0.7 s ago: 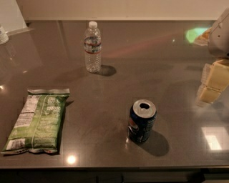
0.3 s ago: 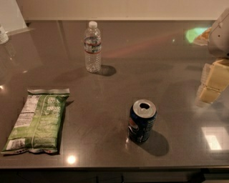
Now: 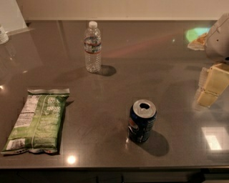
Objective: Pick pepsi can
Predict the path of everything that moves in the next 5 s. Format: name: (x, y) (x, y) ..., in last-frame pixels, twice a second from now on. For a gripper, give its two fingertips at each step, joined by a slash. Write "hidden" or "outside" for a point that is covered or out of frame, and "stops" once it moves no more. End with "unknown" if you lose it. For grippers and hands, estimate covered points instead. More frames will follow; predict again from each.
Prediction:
robot gripper: (188, 46)/(197, 109) (170, 59)/(184, 118) (157, 67)/(175, 125) (146, 74)/(167, 132) (139, 79)/(163, 140) (139, 78)/(163, 141) (145, 73)/(169, 134) (144, 72)/(170, 133) (139, 76)/(170, 137) (135, 81)/(171, 142) (133, 87)/(165, 140)

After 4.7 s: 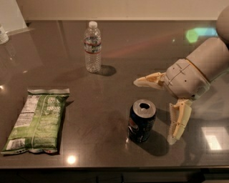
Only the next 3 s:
blue pepsi can: (142, 121) (141, 121) (141, 120) (140, 119) (137, 113) (136, 105) (134, 93)
robot gripper: (135, 83)/(171, 143) (132, 90)/(162, 139) (130, 97)/(153, 135) (129, 103)/(145, 131) (128, 98)/(141, 125) (128, 87)/(139, 117) (129, 72)/(137, 106)

